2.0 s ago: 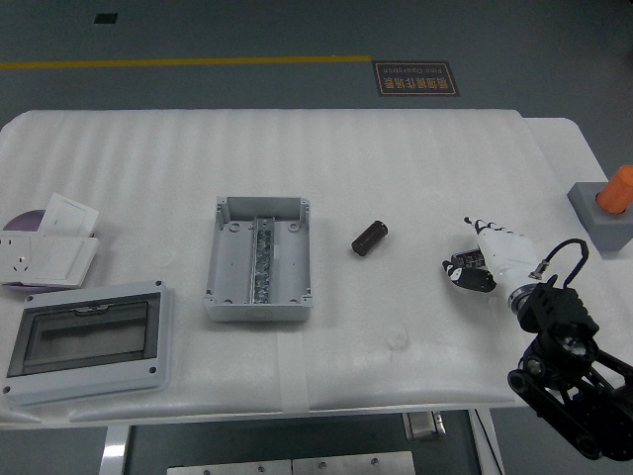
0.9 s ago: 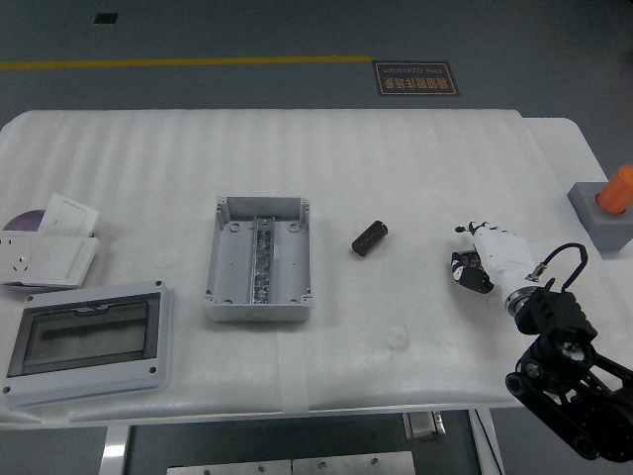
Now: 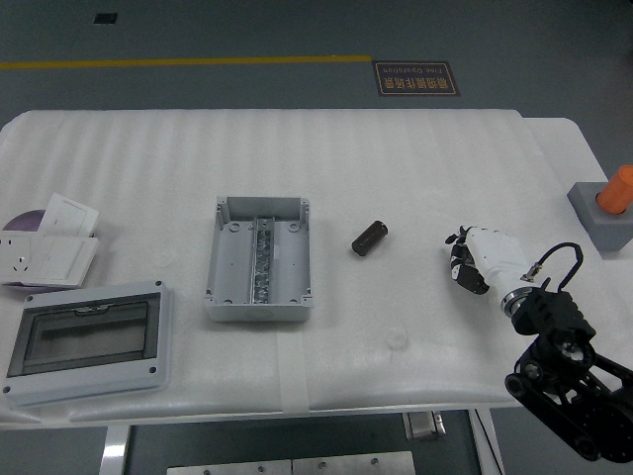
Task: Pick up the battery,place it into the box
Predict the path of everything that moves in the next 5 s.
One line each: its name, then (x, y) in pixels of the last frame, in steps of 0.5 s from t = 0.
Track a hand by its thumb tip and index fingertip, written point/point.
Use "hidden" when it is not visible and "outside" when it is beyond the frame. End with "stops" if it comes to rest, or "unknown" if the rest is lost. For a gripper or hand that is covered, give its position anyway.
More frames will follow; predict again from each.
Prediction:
black cylindrical battery: (467, 253) (393, 207) (284, 224) (272, 247) (293, 240) (286, 240) stops
white and black robot hand: (455, 261)/(446, 241) (382, 212)/(366, 189) (279, 229)/(253, 209) (260, 254)/(234, 235) (263, 246)/(247, 212) (338, 232)/(328, 198) (346, 256)/(353, 212) (338, 259)/(353, 210) (343, 254)/(348, 212) (354, 248)/(349, 220) (357, 244)/(349, 220)

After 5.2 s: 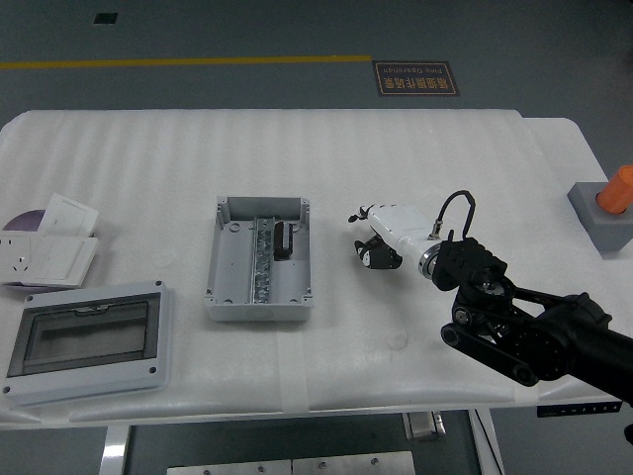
black cylindrical battery: (376, 244) (375, 243) (369, 239) (370, 240) (371, 242) (374, 242) (374, 242) (365, 238) (336, 233) (299, 246) (274, 265)
white and black robot hand: (357, 242)/(349, 220) (356, 241)/(348, 219) (344, 256)/(351, 209) (340, 260)/(354, 211) (346, 262)/(354, 213) (359, 252)/(355, 216) (360, 249)/(353, 219) (351, 245)/(344, 217) (322, 242)/(313, 211) (290, 249)/(275, 217) (273, 252)/(259, 216)

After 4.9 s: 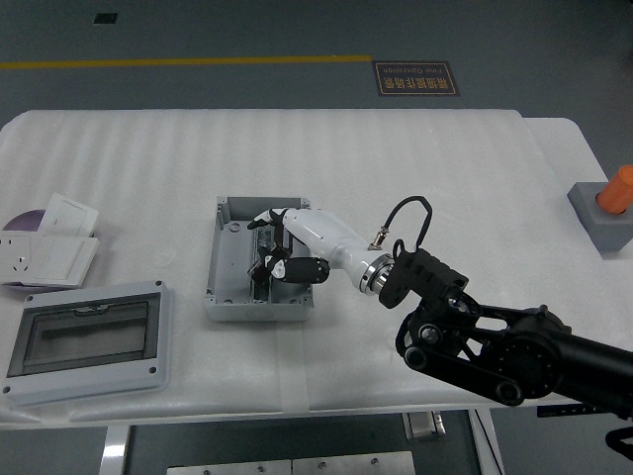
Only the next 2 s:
black cylindrical battery: (270, 264) (290, 266) stops
white and black robot hand: (267, 259)/(248, 227) (299, 224)/(300, 172) (418, 188)/(431, 143) (464, 185)/(483, 144) (479, 187)/(498, 148)

